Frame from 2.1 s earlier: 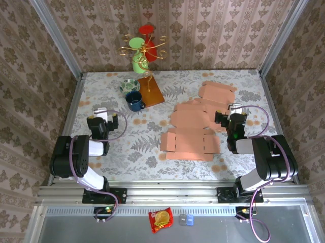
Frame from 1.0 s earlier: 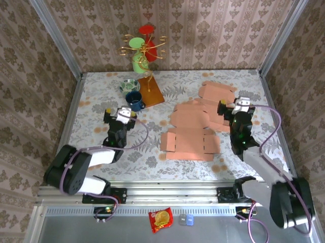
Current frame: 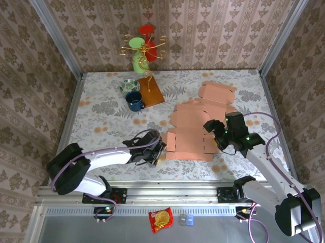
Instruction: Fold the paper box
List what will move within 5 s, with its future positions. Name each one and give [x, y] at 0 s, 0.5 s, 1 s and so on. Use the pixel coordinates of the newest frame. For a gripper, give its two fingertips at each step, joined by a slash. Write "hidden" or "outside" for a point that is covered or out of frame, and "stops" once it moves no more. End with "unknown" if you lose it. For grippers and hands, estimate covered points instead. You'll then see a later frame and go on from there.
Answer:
pink paper box: [190, 133] [190, 132] [191, 131] [191, 128] [192, 123] [192, 123] [192, 120] [192, 116] [195, 109] [194, 116] [189, 127]
robot's left gripper: [159, 157]/[164, 147] [169, 151]/[171, 143] [170, 146]/[170, 146] [172, 138]/[172, 137] [172, 133]/[172, 133] [172, 133]/[172, 133] [173, 132]/[173, 132] [168, 133]/[171, 124] [145, 124]/[150, 113] [135, 117]/[142, 108] [152, 102]/[159, 96]
robot's right gripper: [205, 127]/[213, 139] [203, 132]/[209, 144] [203, 135]/[208, 147] [199, 143]/[203, 155] [195, 139]/[197, 148] [194, 135]/[195, 141] [193, 133]/[193, 136] [194, 127]/[194, 127] [196, 100]/[196, 101] [195, 100]/[195, 100] [185, 107]/[185, 108]

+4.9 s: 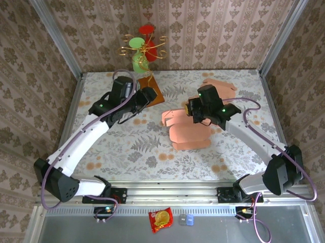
pink paper box: [189, 127] [188, 128] [188, 129] [187, 130] [182, 132] stops
robot's left gripper: [147, 102]/[155, 95] [165, 112]/[172, 107] [169, 112]/[174, 108] [144, 112]/[149, 108] [138, 126]/[143, 124] [144, 128]/[150, 129] [155, 130]/[160, 132] [159, 131]/[163, 134] [161, 131]/[164, 133] [161, 130]/[165, 131] [163, 129]/[166, 129]
robot's right gripper: [186, 108]/[186, 109] [183, 108]/[183, 109] [183, 111]/[183, 111] [181, 111]/[181, 111] [174, 114]/[174, 115] stops

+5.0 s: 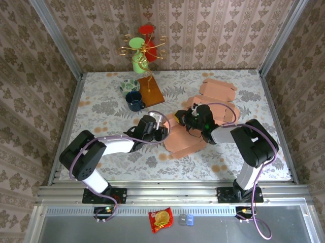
pink paper box: [182, 134] [181, 135] [182, 134] [181, 133] [180, 132] [178, 123] [177, 118] [177, 118] [177, 119] stops
robot's left gripper: [163, 129]/[166, 129] [164, 127]/[166, 128] [165, 126]/[165, 126] [166, 125]/[166, 125] [163, 125]/[163, 125] [161, 115]/[161, 115] [162, 110]/[162, 110] [163, 112]/[163, 112] stops
robot's right gripper: [173, 115]/[173, 115] [173, 114]/[174, 115] [175, 113]/[175, 113] [175, 112]/[176, 113] [179, 105]/[183, 115] [205, 95]/[209, 101] [207, 95]/[211, 98] [199, 96]/[203, 98] [193, 99]/[196, 100] [190, 101]/[194, 102] [189, 104]/[194, 103]

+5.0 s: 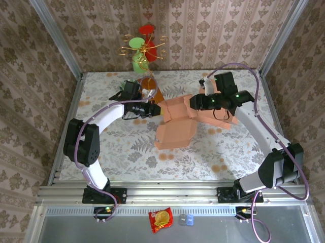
pink paper box: [177, 121] [177, 122] [178, 123] [182, 126] [183, 129] [183, 131] [183, 132] [181, 136] [180, 140] stops
robot's left gripper: [163, 113]/[163, 113] [163, 114]/[163, 114] [163, 114]/[163, 114] [165, 117]/[166, 117] [166, 119]/[166, 119] [166, 122]/[166, 122] [166, 123]/[166, 123] [166, 127]/[166, 127] [166, 130]/[168, 130] [167, 131]/[167, 131] [167, 133]/[168, 133]
robot's right gripper: [189, 104]/[194, 103] [187, 106]/[193, 105] [186, 107]/[192, 105] [194, 107]/[195, 107] [196, 110]/[196, 110] [195, 112]/[199, 111] [197, 113]/[198, 112] [196, 119]/[197, 119] [195, 122]/[196, 122] stops

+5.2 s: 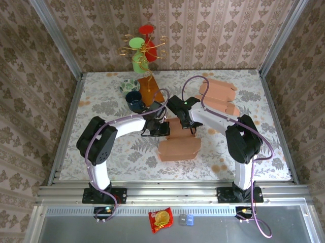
robot's left gripper: [167, 134]/[168, 134] [166, 134]/[167, 134] [165, 134]/[166, 134] [159, 130]/[167, 130] [163, 125]/[166, 125] [164, 125]/[164, 125] [164, 124]/[164, 124] [164, 124]/[164, 124] [160, 124]/[164, 124] [157, 124]/[171, 126] [152, 114]/[164, 113]
robot's right gripper: [195, 123]/[195, 123] [194, 123]/[195, 123] [193, 123]/[194, 123] [194, 123]/[194, 123] [192, 124]/[193, 124] [192, 125]/[193, 125] [192, 126]/[193, 126] [191, 127]/[192, 126] [191, 128]/[191, 128] [196, 131]/[196, 131] [201, 137]/[201, 138]

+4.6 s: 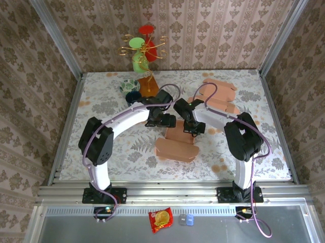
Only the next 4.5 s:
pink paper box: [179, 141] [180, 137] [180, 132] [180, 131] [182, 132] [184, 132] [185, 136] [186, 138] [187, 139] [189, 141]
robot's left gripper: [158, 124]/[172, 125] [148, 113]/[160, 112] [141, 127]/[148, 125] [153, 129]/[158, 128] [161, 122]/[165, 120] [166, 120]/[170, 118] [167, 119]/[171, 118] [169, 119]/[173, 118] [172, 119]/[175, 118] [174, 119]/[178, 118]
robot's right gripper: [196, 132]/[197, 132] [201, 140]/[202, 140] [194, 146]/[194, 147] [188, 142]/[190, 148] [182, 119]/[186, 125] [172, 116]/[178, 119] [171, 120]/[175, 121] [176, 115]/[182, 119] [179, 110]/[184, 116] [184, 116]/[185, 117]

